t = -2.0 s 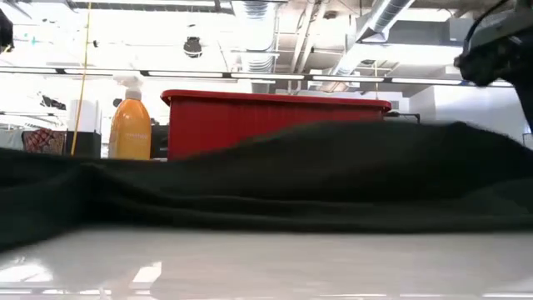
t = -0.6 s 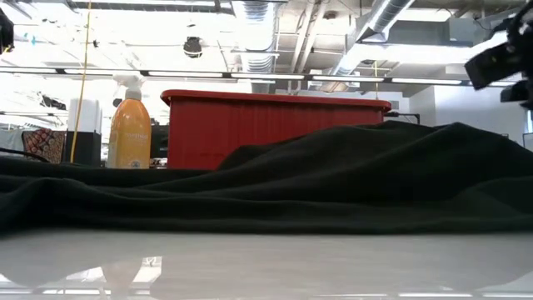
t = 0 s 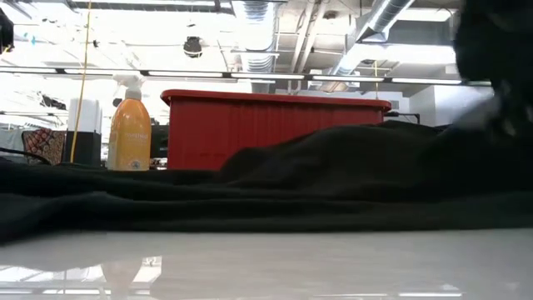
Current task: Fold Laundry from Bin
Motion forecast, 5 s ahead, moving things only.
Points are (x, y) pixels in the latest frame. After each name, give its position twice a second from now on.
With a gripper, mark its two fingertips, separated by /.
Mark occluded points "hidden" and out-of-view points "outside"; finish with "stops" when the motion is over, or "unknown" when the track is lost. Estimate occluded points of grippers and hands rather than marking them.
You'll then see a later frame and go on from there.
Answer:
black shirt: (291, 182) (282, 183) (284, 183) (275, 136) (271, 137) (278, 192) (279, 203) (278, 202) (272, 169) (260, 102) (251, 90)
robot's right gripper: outside (492, 87)/(490, 88) (516, 158)/(515, 159) outside outside outside outside outside outside outside outside

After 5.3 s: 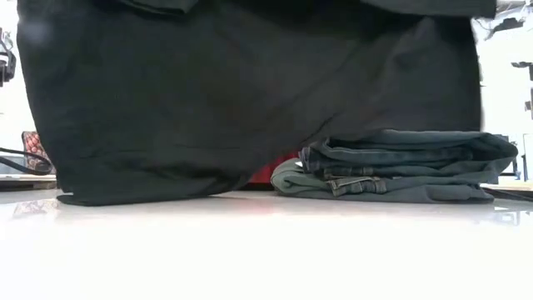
black shirt: (246, 83) (251, 86) (257, 89) (262, 92) (273, 112) (283, 133) (296, 142) (296, 145) (293, 146) (294, 152) (298, 159)
robot's left gripper: outside outside outside outside outside outside (119, 56)/(119, 56) (127, 65)/(127, 65) (127, 55)/(127, 55) (134, 69)/(134, 69) (157, 88)/(157, 88)
robot's right gripper: outside outside outside outside outside (446, 3)/(447, 3) (476, 44)/(477, 44) (463, 50)/(463, 50) (451, 74)/(452, 73) (450, 102)/(452, 100) (470, 97)/(482, 87)

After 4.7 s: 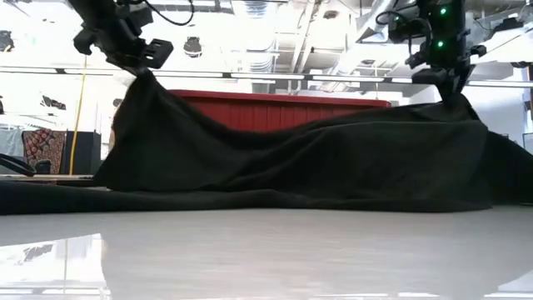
black shirt: (296, 158) (300, 160) (300, 167) (304, 171) (304, 172) (302, 171) (297, 170) (291, 169) (294, 170) stops
robot's left gripper: (150, 77)/(150, 77) (157, 89)/(157, 89) (161, 99)/(161, 99) (135, 136)/(139, 140) (150, 118)/(153, 116) (95, 201)/(82, 206) outside outside outside outside outside
robot's right gripper: (452, 107)/(458, 102) (472, 97)/(484, 88) (455, 105)/(471, 100) (425, 79)/(441, 85) (401, 43)/(410, 61) (389, 44)/(398, 63) (398, 35)/(406, 57) (443, 65)/(453, 77) (415, 122)/(433, 124) (428, 131)/(443, 136) (445, 147)/(467, 155)

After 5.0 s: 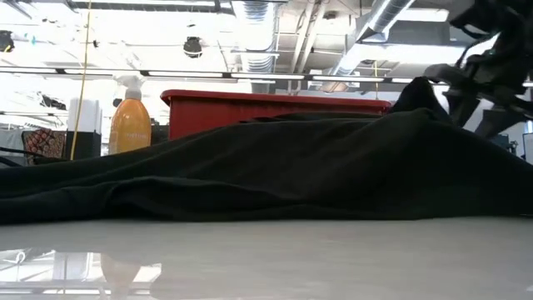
black shirt: (296, 171) (296, 171) (296, 171) (296, 171) (298, 170) (296, 171) (297, 171) (298, 172) (303, 171) (308, 170) (312, 169)
robot's right gripper: (445, 147)/(467, 155) (456, 155)/(477, 165) (439, 157)/(455, 168) (453, 141)/(453, 142) (477, 111)/(478, 111) (472, 92)/(490, 102) outside outside outside outside outside

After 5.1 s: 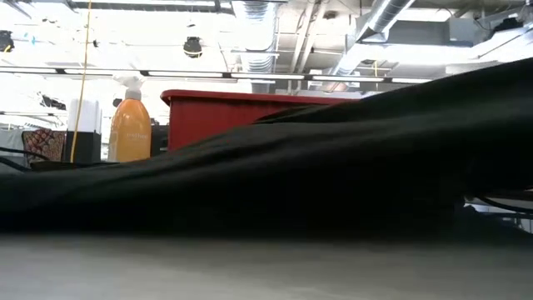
black shirt: (312, 169) (312, 176) (312, 180) (312, 180) (297, 162) (264, 127) (252, 129) (253, 139) (267, 150) (281, 156) (283, 157)
robot's left gripper: outside outside outside outside outside (53, 29)/(52, 29) (91, 67)/(91, 67) (130, 70)/(130, 70) (139, 116)/(139, 116) (129, 119)/(128, 127) (110, 133)/(100, 133)
robot's right gripper: outside outside outside outside outside outside outside (524, 102)/(525, 103) (492, 116)/(494, 116) (493, 120)/(510, 121) (440, 69)/(456, 83)

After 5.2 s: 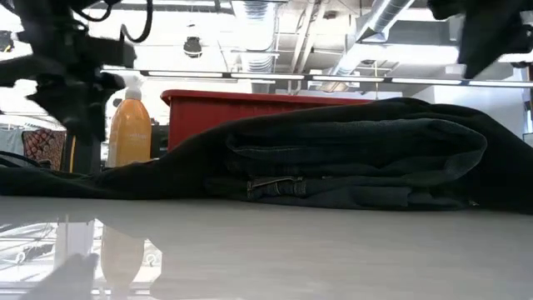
black shirt: (283, 157) (286, 156) (290, 155) (298, 152) (312, 150) (300, 149) (300, 150) (301, 152) (305, 154) stops
folded blue jeans: (354, 155) (354, 155) (354, 155) (361, 155) (398, 154) (371, 155) (371, 155) (371, 155) (382, 155) (390, 156) (390, 156)
folded grey-green pants: (337, 193) (337, 193) (337, 193) (344, 194) (376, 197) (343, 197) (343, 197) (343, 197) (351, 197) (356, 197) (356, 197)
robot's left gripper: (100, 141)/(86, 144) (86, 170)/(70, 178) (91, 177)/(80, 186) (70, 194)/(70, 194) (47, 191)/(47, 191) outside outside (13, 153)/outside (32, 129)/(7, 129) (146, 57)/(141, 39) (157, 86)/(148, 68)
robot's right gripper: (458, 68)/(468, 83) outside outside outside outside outside outside (493, 215)/(515, 219) outside outside (508, 146)/(520, 149)

